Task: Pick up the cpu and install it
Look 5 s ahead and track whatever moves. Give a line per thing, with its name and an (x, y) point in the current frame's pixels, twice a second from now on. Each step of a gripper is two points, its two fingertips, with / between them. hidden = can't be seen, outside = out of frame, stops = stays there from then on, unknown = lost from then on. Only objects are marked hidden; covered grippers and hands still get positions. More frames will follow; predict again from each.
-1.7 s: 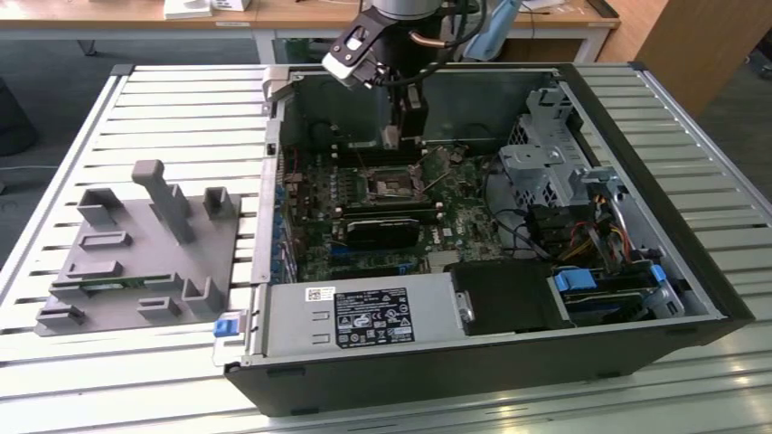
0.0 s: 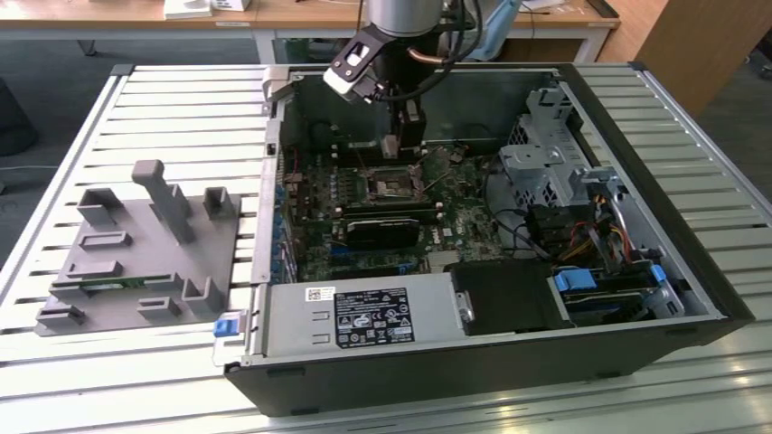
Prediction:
gripper: (405, 174)/(399, 152) (405, 175)/(399, 153) (405, 176)/(399, 154) (405, 177)/(399, 156) (405, 179)/(398, 158) (404, 182)/(398, 160) (404, 183)/(398, 162) (403, 185)/(397, 164) stops

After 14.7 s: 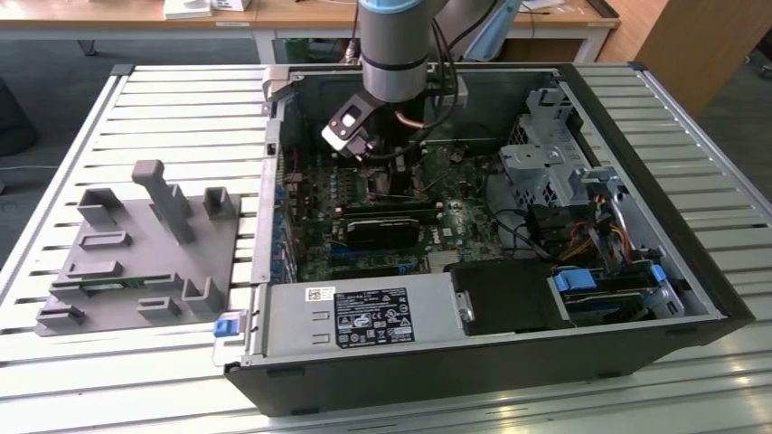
gripper: (397, 210)/(393, 189) (397, 211)/(393, 190) (397, 211)/(393, 190) (398, 213)/(393, 188) (398, 212)/(393, 187) (398, 211)/(393, 186) (398, 209)/(393, 185) (398, 208)/(393, 183) (398, 204)/(394, 184) (396, 198)/(395, 189) (396, 193)/(395, 192)

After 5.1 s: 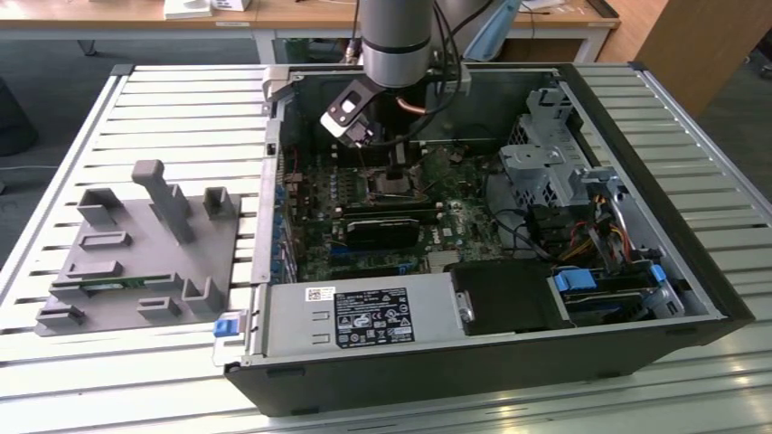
gripper: (396, 192)/(396, 192) (396, 191)/(396, 191) (396, 190)/(396, 190) (396, 188)/(396, 188) (396, 187)/(396, 187) (396, 186)/(396, 186) (396, 185)/(396, 185) (396, 182)/(396, 182) (397, 181)/(396, 180) (397, 178)/(397, 178) (397, 174)/(397, 174)

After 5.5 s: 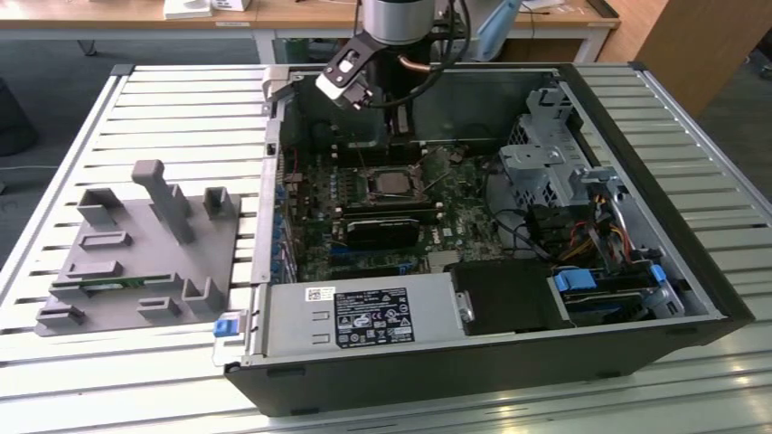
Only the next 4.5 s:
gripper: (396, 169)/(396, 169) (396, 166)/(396, 165) (395, 163)/(395, 163) (394, 160)/(394, 160) (394, 158)/(394, 158) (395, 158)/(395, 157) (402, 159)/(402, 158) (409, 161)/(409, 161) (418, 161)/(418, 161) (420, 163)/(420, 163)

